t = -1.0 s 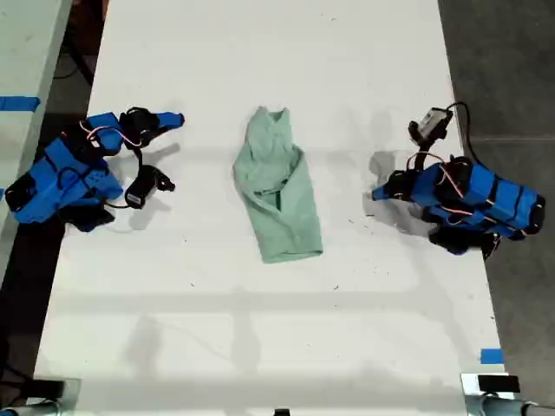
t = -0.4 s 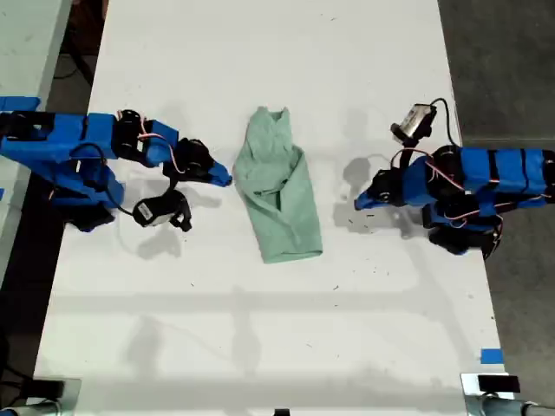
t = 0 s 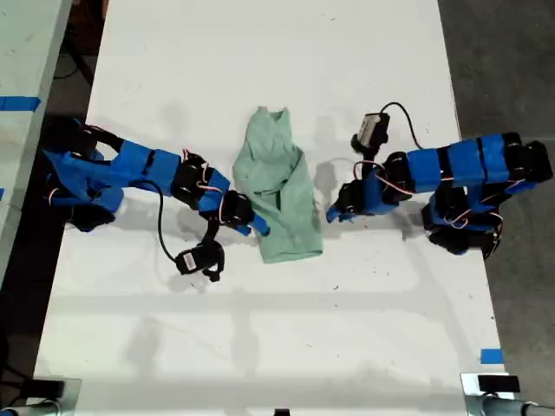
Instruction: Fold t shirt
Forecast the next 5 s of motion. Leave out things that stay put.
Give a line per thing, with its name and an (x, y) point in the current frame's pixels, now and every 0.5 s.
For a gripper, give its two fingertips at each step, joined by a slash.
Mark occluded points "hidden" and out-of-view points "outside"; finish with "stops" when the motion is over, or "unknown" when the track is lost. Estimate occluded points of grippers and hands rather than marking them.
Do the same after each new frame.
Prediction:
light green t-shirt: (278, 188) (279, 190) (278, 190) (278, 188) (279, 183) (286, 162) (291, 158) stops
robot's left gripper: (261, 233)/(270, 233) (272, 248)/(285, 250) (273, 246)/(273, 246) (265, 243)/(265, 243) (259, 193)/(259, 193) (245, 121)/(245, 121) (247, 121)/(259, 121) (233, 101)/(241, 100) (224, 125)/(224, 125) (190, 138)/(190, 138) (188, 156)/(189, 155)
robot's right gripper: (333, 214)/(338, 215) (317, 219)/(332, 221) (319, 225)/(334, 226) (307, 242)/(308, 242) (292, 210)/(293, 210) (306, 144)/(307, 144) (315, 130)/(335, 134) (358, 110)/(379, 118) (376, 161)/(377, 161) (375, 198)/(376, 199) (372, 211)/(376, 212)

